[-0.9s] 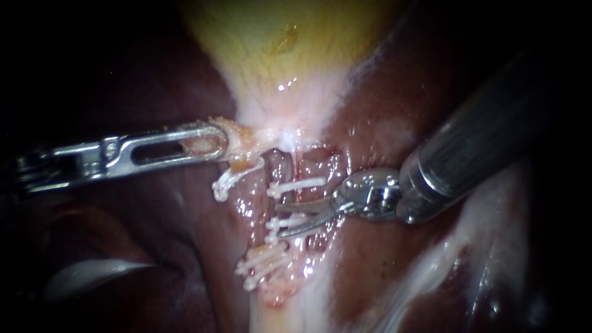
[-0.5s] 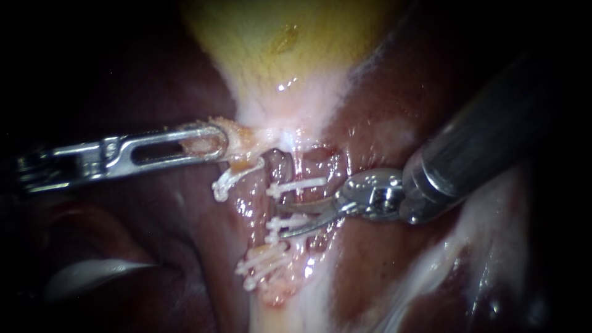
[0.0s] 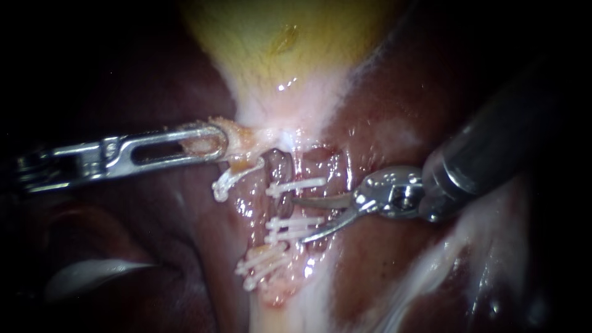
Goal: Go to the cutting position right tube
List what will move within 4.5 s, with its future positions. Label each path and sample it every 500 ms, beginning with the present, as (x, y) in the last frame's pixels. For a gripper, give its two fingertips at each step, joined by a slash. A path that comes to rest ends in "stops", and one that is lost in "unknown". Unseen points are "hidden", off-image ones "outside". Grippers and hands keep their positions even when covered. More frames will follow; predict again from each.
thin red tube with white clips: (298, 197) (298, 197) (298, 197) (297, 197) (292, 197) (283, 199) (277, 199) (272, 199) stops
right gripper: (293, 201)/(302, 241) (308, 195)/(313, 234) (305, 191)/(302, 226) (297, 194)/(287, 227) (280, 198)/(271, 232) (258, 201)/(259, 236) (245, 200)/(251, 234) (239, 198)/(245, 231) (231, 200)/(237, 231) (227, 200)/(233, 231)

